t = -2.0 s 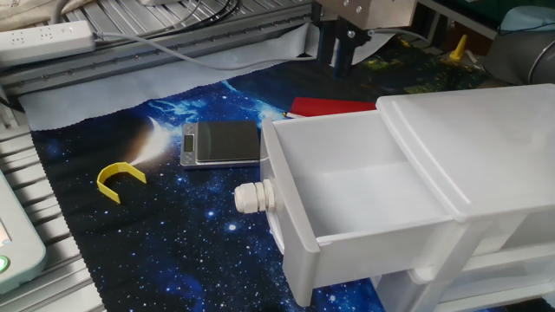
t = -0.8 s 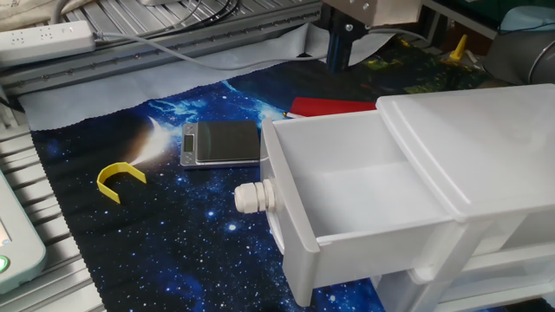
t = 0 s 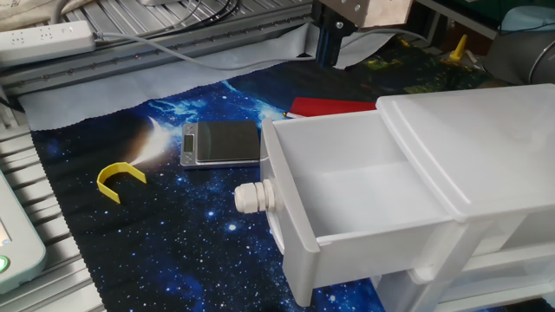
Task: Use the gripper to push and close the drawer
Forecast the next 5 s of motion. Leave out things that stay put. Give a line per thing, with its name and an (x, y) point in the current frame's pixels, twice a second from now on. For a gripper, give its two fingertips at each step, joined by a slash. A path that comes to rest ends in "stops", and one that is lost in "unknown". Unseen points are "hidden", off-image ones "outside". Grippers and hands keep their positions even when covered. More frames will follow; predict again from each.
robot gripper: (320, 65)/(326, 68) (317, 62)/(323, 65) (320, 63)/(326, 66) (323, 64)/(329, 67) (326, 63)/(332, 67) (327, 63)/(333, 67) (327, 64)/(333, 68) (313, 71)/(319, 75) (279, 86)/(285, 90) (237, 111)/(243, 117) (212, 141)/(218, 147)

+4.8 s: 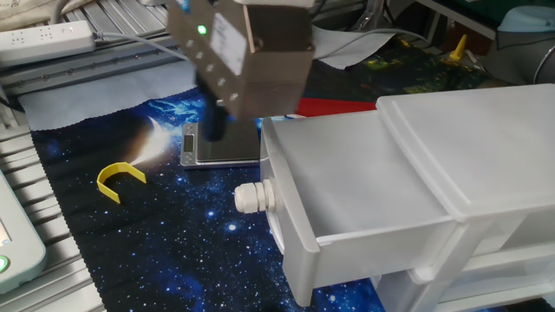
white plastic drawer with white knob: (368, 198) (368, 198) (368, 198) (368, 198) (379, 196) (389, 195) (392, 194) (412, 190) (437, 186) (447, 184) (447, 184)
robot gripper: (209, 134)/(215, 140) (216, 150)/(222, 156) (223, 165)/(228, 171) (242, 168)/(247, 174) (267, 160)/(273, 166) (273, 156)/(279, 162) (275, 154)/(281, 159) (293, 150)/(299, 155) (316, 146)/(321, 152) (299, 158)/(305, 164) (295, 176)/(300, 182)

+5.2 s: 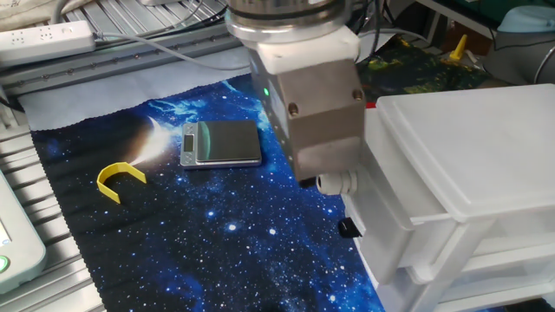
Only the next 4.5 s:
white plastic drawer with white knob: (447, 184) (441, 183) (451, 184) (456, 184) (467, 180) (473, 175) (480, 178) stops
robot gripper: (303, 181)/(308, 187) (311, 189)/(317, 195) (303, 192)/(308, 198) (304, 194)/(309, 200) (338, 182)/(343, 189) (347, 168)/(352, 175) (354, 166)/(359, 172) (300, 149)/(306, 156) (260, 121)/(267, 127) (251, 108)/(259, 113)

